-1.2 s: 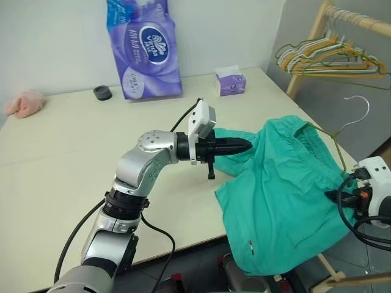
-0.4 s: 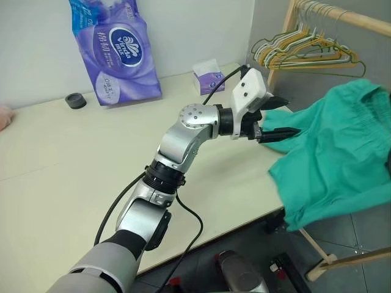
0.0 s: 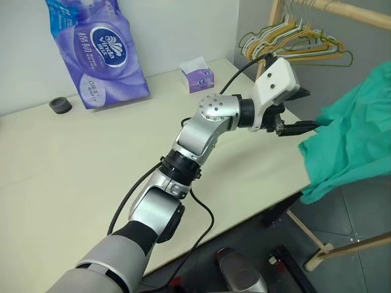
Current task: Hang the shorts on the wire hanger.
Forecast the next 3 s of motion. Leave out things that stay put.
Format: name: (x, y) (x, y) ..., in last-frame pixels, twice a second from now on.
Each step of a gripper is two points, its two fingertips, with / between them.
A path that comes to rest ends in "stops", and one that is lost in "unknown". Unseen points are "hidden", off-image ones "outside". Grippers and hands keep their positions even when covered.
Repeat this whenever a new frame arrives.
green shorts: (362, 134) (369, 139) (369, 136) (369, 136) (367, 137) (379, 153) (380, 228)
left gripper: (310, 93)/(321, 124) (313, 92)/(325, 122) (329, 93)/(342, 126) (330, 102)/(340, 134) (312, 113)/(320, 143) (160, 123)/(191, 132) (99, 155)/(130, 153)
right gripper: outside outside outside outside outside (244, 123)/(269, 107) (210, 143)/(229, 130)

